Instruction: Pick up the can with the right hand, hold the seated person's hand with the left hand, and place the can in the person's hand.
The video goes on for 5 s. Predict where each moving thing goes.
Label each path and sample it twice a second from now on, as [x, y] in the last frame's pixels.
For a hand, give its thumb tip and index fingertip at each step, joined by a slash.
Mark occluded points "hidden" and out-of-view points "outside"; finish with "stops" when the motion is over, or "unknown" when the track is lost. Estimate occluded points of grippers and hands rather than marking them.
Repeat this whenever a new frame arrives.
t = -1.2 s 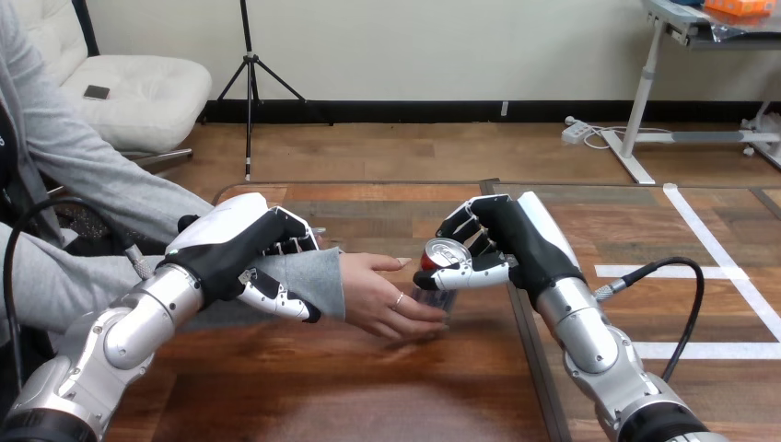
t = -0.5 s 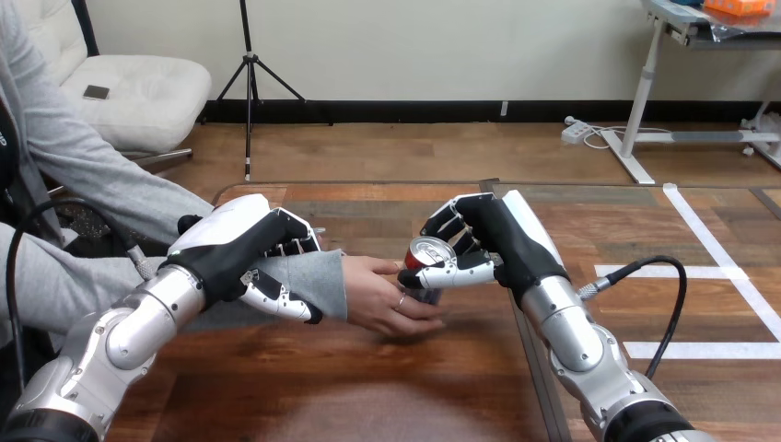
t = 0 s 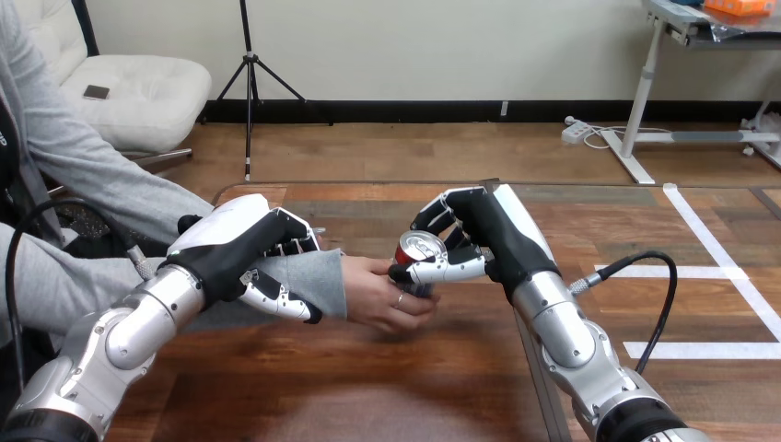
red and silver can: [416, 267] [416, 254] [416, 241] [415, 228] [415, 220] [415, 205] [422, 203] [411, 214] [408, 228] [405, 238] [393, 247]
left robot hand: [316, 317]/[315, 249] [315, 314]/[314, 245] [315, 310]/[311, 242] [316, 308]/[311, 239] [317, 303]/[311, 234] [326, 291]/[320, 220] [356, 270]/[348, 188] [377, 239]/[358, 165] [382, 225]/[359, 155] [374, 206]/[355, 134] [340, 196]/[327, 135]
right robot hand: [392, 272]/[414, 227] [390, 259]/[411, 212] [389, 248]/[410, 199] [388, 237]/[409, 187] [388, 227]/[410, 178] [378, 210]/[397, 156] [355, 176]/[369, 115] [365, 144]/[373, 98] [389, 122]/[379, 92] [415, 112]/[393, 84] [460, 127]/[422, 93]
human hand with ring on the right: [398, 264]/[438, 302] [398, 254]/[438, 288] [394, 241]/[438, 277] [392, 230]/[438, 265] [393, 220]/[438, 256] [392, 215]/[445, 238] [402, 215]/[456, 227] [390, 226]/[442, 241] [386, 237]/[437, 253] [382, 243]/[433, 264] [370, 251]/[420, 274]

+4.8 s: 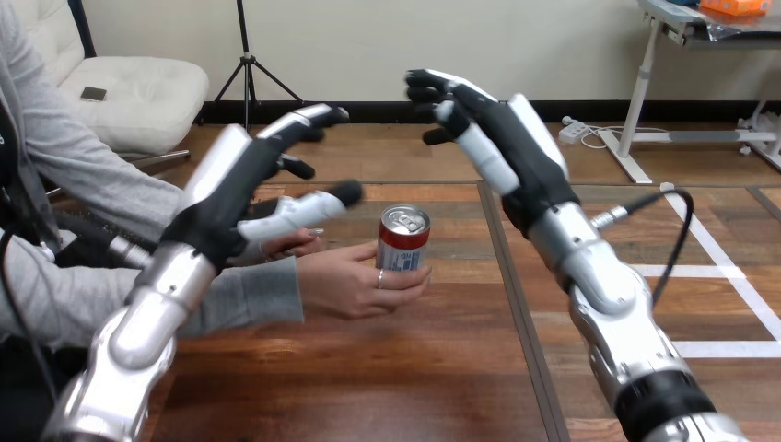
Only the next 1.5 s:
red and silver can: [403, 242] [378, 256] [354, 270] [316, 275]
left robot hand: [359, 189]/[347, 116] [312, 206]/[297, 163] [265, 224]/[247, 209] [234, 289]/[255, 249]
right robot hand: [438, 109]/[406, 77] [492, 155]/[446, 116] [546, 202]/[486, 156] [582, 252]/[512, 204]
human hand with ring on the right: [379, 247]/[430, 269] [356, 257]/[405, 282] [332, 267]/[380, 295] [295, 275]/[345, 297]

